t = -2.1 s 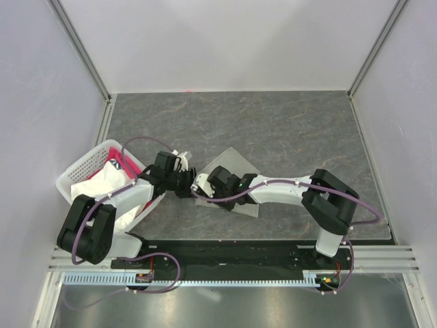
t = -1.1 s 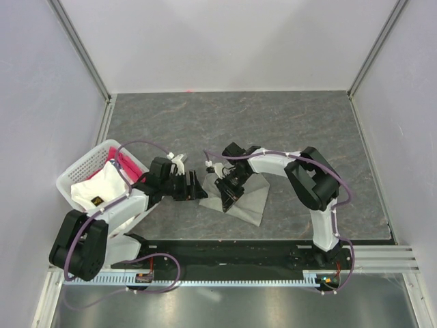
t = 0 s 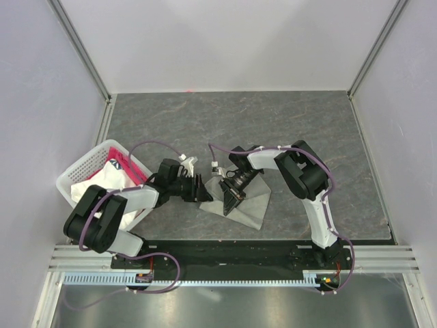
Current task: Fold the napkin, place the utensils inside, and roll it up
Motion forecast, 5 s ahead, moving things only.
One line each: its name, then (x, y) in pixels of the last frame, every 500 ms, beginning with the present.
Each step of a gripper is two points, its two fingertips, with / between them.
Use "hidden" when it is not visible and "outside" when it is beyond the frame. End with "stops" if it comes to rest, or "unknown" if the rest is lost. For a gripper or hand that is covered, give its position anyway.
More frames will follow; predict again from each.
robot's left gripper: (207, 198)/(212, 199) (209, 198)/(209, 198) (210, 198)/(210, 198) (210, 200)/(210, 200) (210, 199)/(212, 199) (196, 183)/(208, 181) (192, 183)/(204, 181) (197, 193)/(208, 193) (201, 196)/(207, 195) (203, 195)/(203, 195) (203, 195)/(203, 195)
robot's right gripper: (225, 214)/(226, 214) (223, 208)/(229, 205) (221, 215)/(229, 197) (225, 219)/(230, 200) (228, 211)/(229, 206) (227, 211)/(228, 207) (225, 213)/(226, 211) (222, 210)/(223, 208) (222, 210)/(223, 210) (221, 203)/(225, 197) (216, 215)/(222, 196)

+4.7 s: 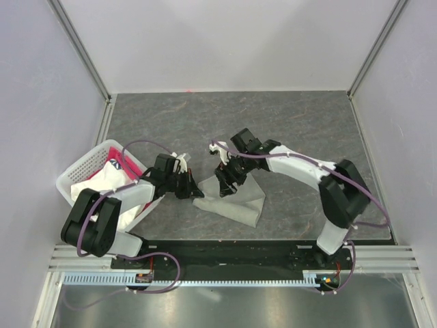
robot's left gripper: (203, 195)/(203, 195) (203, 195)/(203, 195) (204, 195)/(204, 195) (200, 192)/(208, 190) (192, 179)/(205, 177) (198, 187)/(208, 186) (205, 191)/(206, 191) (207, 191)/(207, 191) (208, 191)/(208, 191) (209, 190)/(209, 190) (207, 190)/(211, 189)
robot's right gripper: (221, 195)/(227, 184) (219, 219)/(225, 200) (223, 216)/(228, 201) (225, 208)/(226, 204) (228, 209)/(229, 207) (225, 211)/(226, 210) (225, 210)/(226, 209) (226, 199)/(231, 193) (216, 209)/(223, 191) (224, 210)/(232, 192) (222, 209)/(226, 202)

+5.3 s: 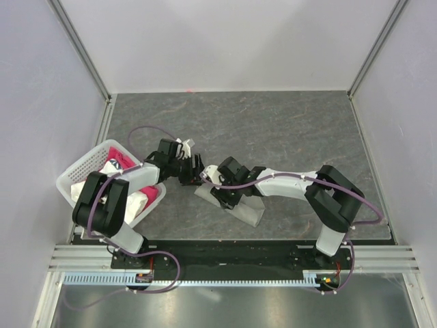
robot's left gripper: (201, 183)/(212, 180) (196, 181)/(207, 179) (204, 182)/(209, 181) (208, 185)/(209, 185) (209, 185)/(210, 184) (209, 184)/(210, 183) (209, 184)/(210, 183) (205, 182)/(212, 179) (195, 173)/(206, 171) (196, 182)/(206, 181) (203, 188)/(205, 187)
robot's right gripper: (223, 207)/(225, 201) (223, 205)/(225, 202) (224, 204)/(225, 202) (222, 204)/(227, 198) (224, 196)/(235, 182) (220, 208)/(228, 191) (223, 204)/(230, 189) (225, 197)/(228, 190) (223, 201)/(226, 196) stops

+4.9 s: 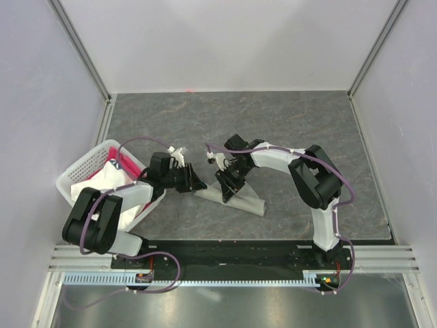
robot's left gripper: (202, 187)/(206, 186) (205, 188)/(205, 188) (206, 187)/(206, 187) (207, 187)/(207, 187) (205, 182)/(212, 180) (203, 187)/(211, 184) (208, 189)/(209, 189) (210, 189)/(210, 189) (210, 188)/(210, 188) stops
robot's right gripper: (224, 201)/(227, 198) (221, 195)/(229, 185) (219, 207)/(226, 189) (221, 204)/(228, 189) (225, 195)/(228, 190) (223, 197)/(226, 194) (222, 198)/(226, 196) (224, 190)/(233, 183) (224, 197)/(234, 181) (225, 204)/(232, 190) (226, 201)/(233, 187)

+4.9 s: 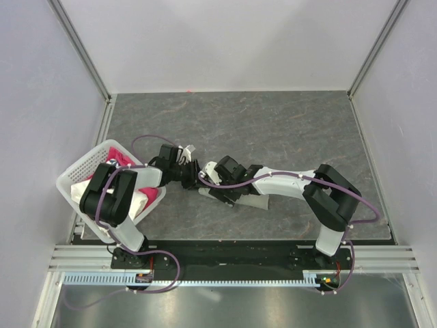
robot's left gripper: (209, 187)/(212, 186) (202, 183)/(209, 180) (199, 188)/(207, 186) (203, 190)/(208, 189) (208, 188)/(208, 188) (209, 186)/(209, 186) (210, 186)/(210, 186) (206, 185)/(213, 182) (202, 184)/(210, 182) (203, 186)/(209, 184) (207, 186)/(207, 186)
robot's right gripper: (226, 201)/(233, 187) (227, 198)/(231, 190) (226, 199)/(230, 194) (223, 201)/(227, 198) (222, 197)/(229, 191) (217, 203)/(225, 184) (224, 203)/(230, 188) (226, 200)/(230, 191) (226, 198)/(229, 192) (224, 200)/(226, 196) (222, 201)/(227, 195)

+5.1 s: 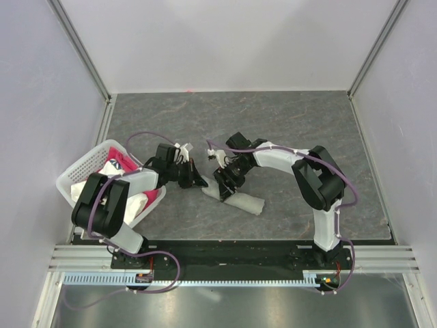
grey cloth napkin: (233, 197) (234, 196) (234, 195) (234, 195) (230, 197) (232, 193) (234, 191) stops
robot's left gripper: (207, 185)/(207, 185) (209, 183)/(209, 183) (209, 183)/(209, 183) (204, 180)/(211, 178) (201, 184)/(207, 182) (206, 186)/(206, 186) (207, 183)/(207, 183) (208, 182)/(208, 182) (208, 182)/(210, 181) (198, 170)/(206, 167) (193, 164)/(203, 163)
robot's right gripper: (222, 200)/(228, 192) (222, 202)/(231, 184) (226, 200)/(233, 188) (227, 196)/(231, 191) (223, 201)/(225, 198) (220, 202)/(227, 198) (225, 197)/(236, 180) (226, 202)/(234, 183) (227, 193)/(233, 183) (225, 192)/(231, 187) (224, 188)/(231, 188)

